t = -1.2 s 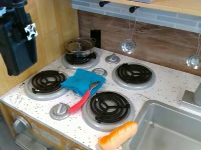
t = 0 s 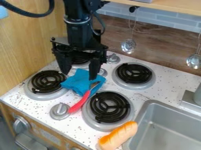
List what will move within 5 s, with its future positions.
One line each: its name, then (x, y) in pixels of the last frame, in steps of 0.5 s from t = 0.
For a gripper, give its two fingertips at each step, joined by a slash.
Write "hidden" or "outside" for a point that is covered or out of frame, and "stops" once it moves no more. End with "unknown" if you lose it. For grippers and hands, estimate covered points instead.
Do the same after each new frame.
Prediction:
blue cloth: (84, 82) (84, 82) (84, 82) (84, 82) (84, 82) (84, 82) (84, 82) (85, 83) (91, 86) (97, 88) (104, 90)
black robot gripper: (66, 75)/(92, 80) (67, 71)/(90, 75) (62, 65)/(84, 67) (54, 64)/(74, 66) (65, 71)/(83, 72) (73, 75)/(91, 77) (79, 78)/(98, 80) (84, 80)/(93, 82) (90, 80)/(98, 82) (97, 80)/(104, 82) (104, 81)/(109, 82)

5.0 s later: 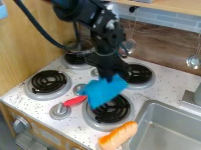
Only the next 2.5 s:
blue cloth: (104, 90) (119, 95) (134, 99) (144, 99) (149, 96) (155, 93)
black robot gripper: (104, 81)/(109, 82) (121, 88)/(126, 90) (137, 95)/(142, 97) (147, 96)/(152, 98) (152, 93)/(157, 95) (157, 90)/(162, 92)

